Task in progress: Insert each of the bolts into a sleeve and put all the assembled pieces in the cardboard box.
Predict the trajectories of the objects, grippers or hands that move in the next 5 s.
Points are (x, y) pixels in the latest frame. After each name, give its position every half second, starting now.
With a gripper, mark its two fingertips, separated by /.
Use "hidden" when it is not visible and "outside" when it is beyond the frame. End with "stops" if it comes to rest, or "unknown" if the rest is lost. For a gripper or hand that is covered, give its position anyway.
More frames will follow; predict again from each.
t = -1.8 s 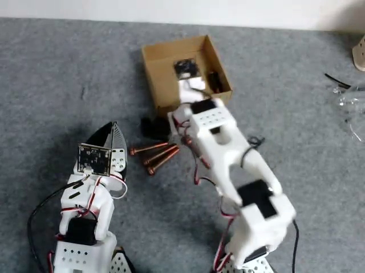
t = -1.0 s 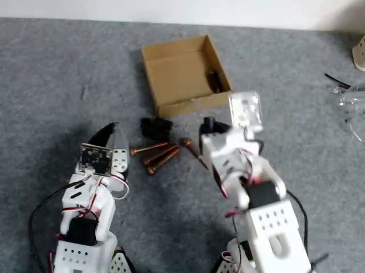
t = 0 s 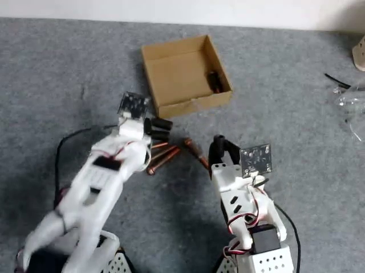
copper bolt: (148, 148) (148, 148) (148, 148) (148, 147) (148, 147) (150, 146) (152, 146) (147, 150) (145, 152) (147, 157) (147, 156)
copper bolt: (160, 155) (160, 155) (160, 155) (160, 155) (160, 155) (160, 155) (160, 155) (162, 160) (166, 174) (167, 177) (167, 177)
copper bolt: (163, 161) (163, 161) (163, 161) (163, 161) (163, 161) (163, 161) (163, 161) (164, 167) (169, 184) (170, 188) (170, 188)
left gripper: (137, 132)/(148, 134) (139, 139)/(151, 138) (136, 145)/(149, 141) (137, 149)/(149, 141) (137, 152)/(149, 140) (139, 153)/(151, 140) (142, 155)/(154, 141) (141, 153)/(149, 146) (140, 153)/(146, 147) (142, 155)/(149, 151) (141, 151)/(149, 148)

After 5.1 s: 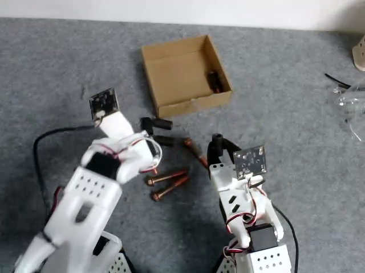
black sleeve: (217, 142) (204, 147) (196, 151) (187, 155) (182, 158) (183, 159) (184, 159) (185, 159) (183, 160) stops
copper bolt: (147, 155) (145, 135) (145, 124) (156, 128) (167, 134) (170, 136) stops
left gripper: (140, 148)/(148, 146) (140, 129)/(147, 127) (139, 119)/(147, 116) (151, 123)/(159, 120) (163, 129)/(171, 127) (166, 132)/(174, 129) (166, 132)/(174, 130) (167, 133)/(174, 130) (166, 133)/(173, 130) stops
right gripper: (212, 143)/(222, 139) (198, 147)/(209, 142) (190, 150)/(200, 145) (181, 155)/(191, 148) (177, 158)/(186, 151) (177, 158)/(187, 151) (178, 158)/(188, 151) (179, 158)/(189, 151) (177, 159)/(187, 152) stops

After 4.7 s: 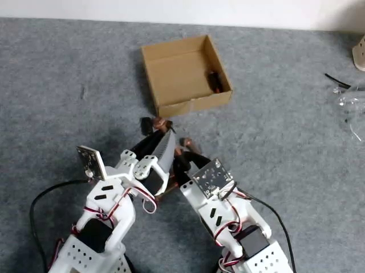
black sleeve: (182, 160) (181, 159) (181, 159) (182, 158) (183, 157) (184, 156) (191, 158) (194, 156) (196, 155) (196, 155) (203, 152)
copper bolt: (170, 139) (169, 138) (169, 139) (173, 141) (176, 143) (180, 146) (190, 154) (193, 153) (195, 152) (195, 151) (202, 149)
left gripper: (164, 132)/(171, 129) (163, 132)/(170, 129) (163, 133)/(171, 130) (168, 136)/(176, 133) (172, 139)/(180, 136) (173, 140)/(191, 140) (163, 131)/(183, 131) (141, 123)/(151, 123) (127, 119)/(131, 119) stops
right gripper: (176, 159)/(186, 152) (174, 159)/(185, 151) (174, 158)/(185, 151) (175, 157)/(186, 150) (177, 156)/(187, 150) (178, 155)/(188, 149) (184, 154)/(194, 147) (186, 151)/(197, 145) (188, 150)/(199, 144) (188, 150)/(199, 144) (196, 147)/(207, 142)

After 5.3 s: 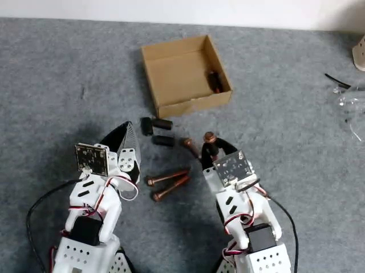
black sleeve: (212, 148) (204, 117) (196, 85) (198, 68) hidden (193, 89) (190, 94) (188, 98) stops
copper bolt: (212, 146) (204, 114) (196, 83) (198, 66) (206, 74) (199, 84) (189, 94) (185, 98) stops
right gripper: (205, 144)/(216, 139) (198, 114)/(209, 109) (191, 84)/(202, 79) (194, 67)/(204, 64) (203, 75)/(213, 72) (203, 79)/(217, 75) (206, 66)/(222, 62) (204, 64)/(220, 60) (189, 122)/(205, 115) (184, 142)/(198, 135) (161, 148)/(174, 137)

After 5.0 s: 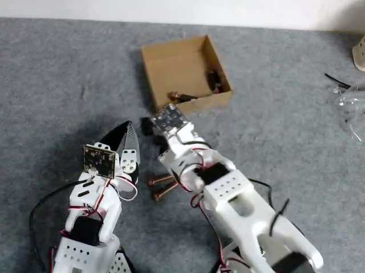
black sleeve: (164, 140) hidden hidden hidden hidden hidden hidden (191, 129) (208, 139) (222, 147) (221, 145)
left gripper: (127, 121)/(131, 121) (118, 119)/(121, 120) (118, 119)/(121, 120) (118, 119)/(121, 120) (118, 119)/(121, 120) (118, 119)/(121, 120) (118, 119)/(121, 120) (118, 119)/(121, 120) (125, 129)/(129, 129) (133, 137)/(138, 138) (143, 143)/(149, 143)
right gripper: (161, 148)/(174, 137) (159, 147)/(170, 135) (159, 147)/(170, 135) (159, 147)/(170, 135) (161, 147)/(169, 136) (162, 146)/(168, 136) (161, 144)/(168, 136) (187, 136)/(197, 130) (203, 145)/(214, 140) (215, 152)/(227, 148) (215, 150)/(227, 146)

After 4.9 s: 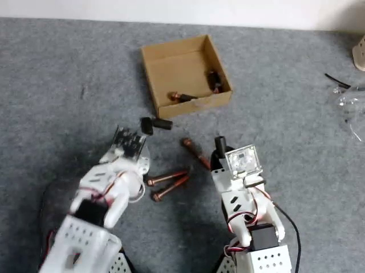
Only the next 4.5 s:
copper bolt: (197, 154) (197, 154) (197, 154) (197, 154) (197, 154) (197, 154) (196, 154) (196, 155) (190, 161) (190, 160)
black sleeve: (221, 147) (221, 140) (221, 140) (221, 140) (222, 136) (222, 136) (225, 136) (227, 135) stops
left gripper: (140, 142)/(145, 143) (155, 144)/(163, 144) (161, 142)/(176, 140) (168, 141)/(189, 136) (182, 144)/(204, 138) (186, 152)/(205, 146) (187, 157)/(202, 149) (188, 161)/(199, 152) (187, 165)/(193, 157) (184, 163)/(191, 156)
right gripper: (215, 152)/(226, 147) (215, 145)/(227, 141) (215, 145)/(227, 141) (215, 144)/(227, 140) (216, 140)/(228, 136) (216, 140)/(228, 136) (218, 140)/(230, 136) (221, 139)/(233, 135) stops

